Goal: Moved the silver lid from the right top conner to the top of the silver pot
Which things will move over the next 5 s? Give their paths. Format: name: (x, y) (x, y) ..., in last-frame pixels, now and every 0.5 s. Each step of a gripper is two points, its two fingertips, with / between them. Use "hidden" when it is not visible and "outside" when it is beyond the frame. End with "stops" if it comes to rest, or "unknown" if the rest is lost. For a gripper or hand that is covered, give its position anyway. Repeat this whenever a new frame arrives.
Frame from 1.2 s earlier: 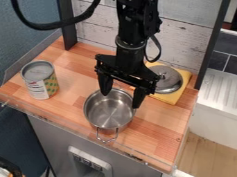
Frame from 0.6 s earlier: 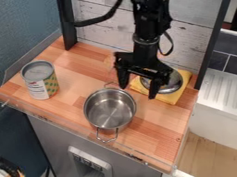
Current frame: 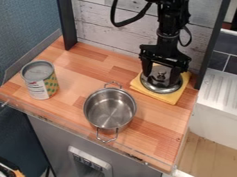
silver lid: (161, 79) (161, 79) (161, 80) (153, 76) (134, 82) (120, 96) (115, 102) (111, 107) (111, 109) (112, 108) (113, 107)
black robot gripper: (146, 76)/(172, 84) (151, 77)/(168, 83) (155, 77)/(165, 80) (148, 73)/(157, 75) (128, 79)/(138, 81) (114, 93)/(124, 96) (110, 99)/(119, 101) (105, 105)/(115, 107) (106, 107)/(115, 109) (105, 106)/(117, 109) (91, 95)/(119, 106)

